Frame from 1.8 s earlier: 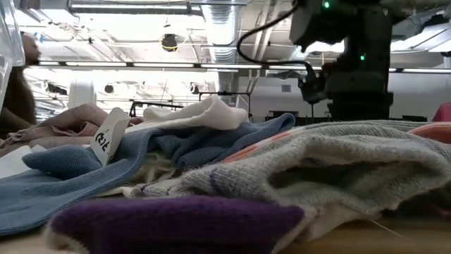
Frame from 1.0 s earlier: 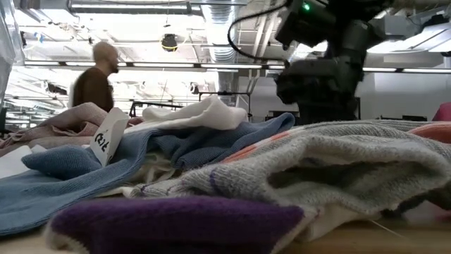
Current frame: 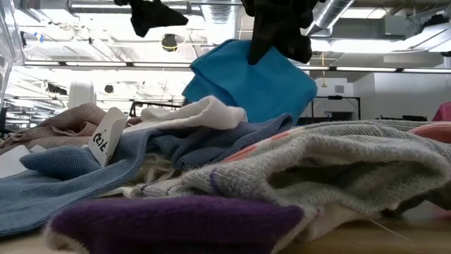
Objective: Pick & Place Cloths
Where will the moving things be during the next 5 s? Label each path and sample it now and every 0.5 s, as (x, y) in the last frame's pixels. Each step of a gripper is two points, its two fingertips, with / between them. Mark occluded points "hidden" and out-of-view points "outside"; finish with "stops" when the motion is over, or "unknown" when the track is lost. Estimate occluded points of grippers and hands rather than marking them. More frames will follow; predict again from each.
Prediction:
turquoise cloth: (252, 85) (249, 82) (244, 75) (229, 49) (214, 23) hidden hidden hidden hidden hidden hidden
robot's left gripper: (187, 21)/outside (211, 51)/(208, 23) (218, 68)/(216, 41) (219, 64)/(215, 49) (208, 11)/(208, 11) outside outside outside outside outside outside
robot's right gripper: (251, 66)/(251, 68) (248, 63)/(249, 64) (245, 59)/(246, 60) (234, 40)/(235, 42) (238, 19)/(240, 26) outside outside outside/(254, 3) stops

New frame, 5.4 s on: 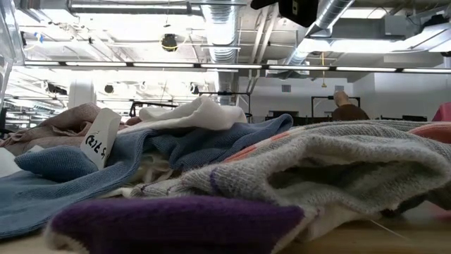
grey and coral sock: hidden hidden hidden hidden hidden hidden hidden (275, 109) (364, 51) (415, 54) (437, 88)
robot's right gripper: outside/(251, 8) (248, 2)/(250, 11) (254, 7)/(255, 16) (275, 53)/(279, 57) (274, 73)/(282, 78) (275, 110)/(292, 112) (274, 143)/(289, 141) (275, 103)/(275, 103) outside outside outside

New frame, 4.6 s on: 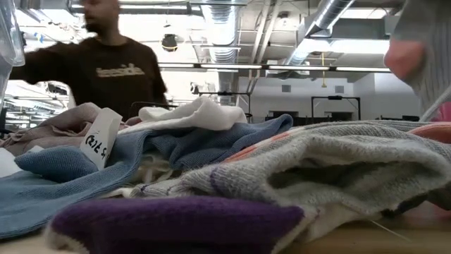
grey and coral sock: (423, 58) (440, 95) (438, 114) (416, 118) (409, 116) (416, 109) (400, 112) (413, 113) (431, 116) (435, 117) (437, 117)
robot's right gripper: outside outside outside outside outside (448, 87)/outside (384, 98)/(381, 106) (394, 117)/(378, 123) (404, 131)/(387, 139) (450, 17)/(450, 18) outside

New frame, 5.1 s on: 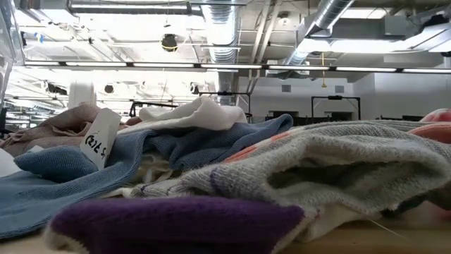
grey and coral sock: (345, 140) (345, 140) (345, 140) (345, 140) (345, 140) (345, 140) (345, 140) (345, 140) (348, 127) (354, 95) (361, 64)
robot's right gripper: outside (404, 74)/(387, 92) (393, 122)/(370, 134) (414, 155)/(383, 164) (384, 113)/(383, 113) outside outside (345, 12)/(345, 49) (307, 113)/(307, 133) (322, 146)/(321, 147) outside

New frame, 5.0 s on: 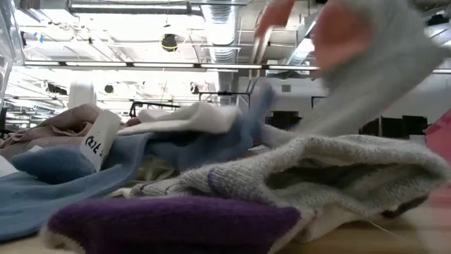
white sock: (186, 121) (189, 122) (192, 123) stops
robot's left gripper: outside outside outside outside outside outside (210, 29)/outside (209, 122)/(191, 113) (194, 128)/(193, 128) (212, 16)/(212, 16) (179, 25)/(163, 6)
robot's right gripper: outside outside outside outside outside outside outside outside outside outside/(446, 6) outside/(439, 6)

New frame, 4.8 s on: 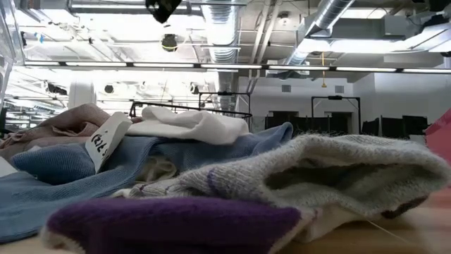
turquoise cloth: hidden hidden hidden hidden hidden hidden hidden hidden hidden (15, 86) (17, 114)
white sock: (192, 127) (192, 122) (193, 106) (199, 47) (210, 7) hidden hidden hidden hidden (27, 33) (37, 52)
blue ribbed socks with tag: (133, 169) (133, 169) (135, 164) (140, 150) (148, 162) stops
clear plastic bin: (8, 53) (8, 53) (8, 53) (8, 53) (8, 53) (8, 53) (8, 53) (8, 53) (24, 67) (38, 79) (44, 85)
robot's left gripper: outside (179, 94)/(148, 76) (170, 143)/(157, 141) (187, 18)/(187, 18) outside outside outside outside outside outside outside
robot's right gripper: outside/(440, 7) outside/(439, 5) outside/(438, 3) outside/(428, 3) outside/(416, 5) outside/(412, 6) outside/(405, 8) outside/(397, 9) outside/(390, 13) stops

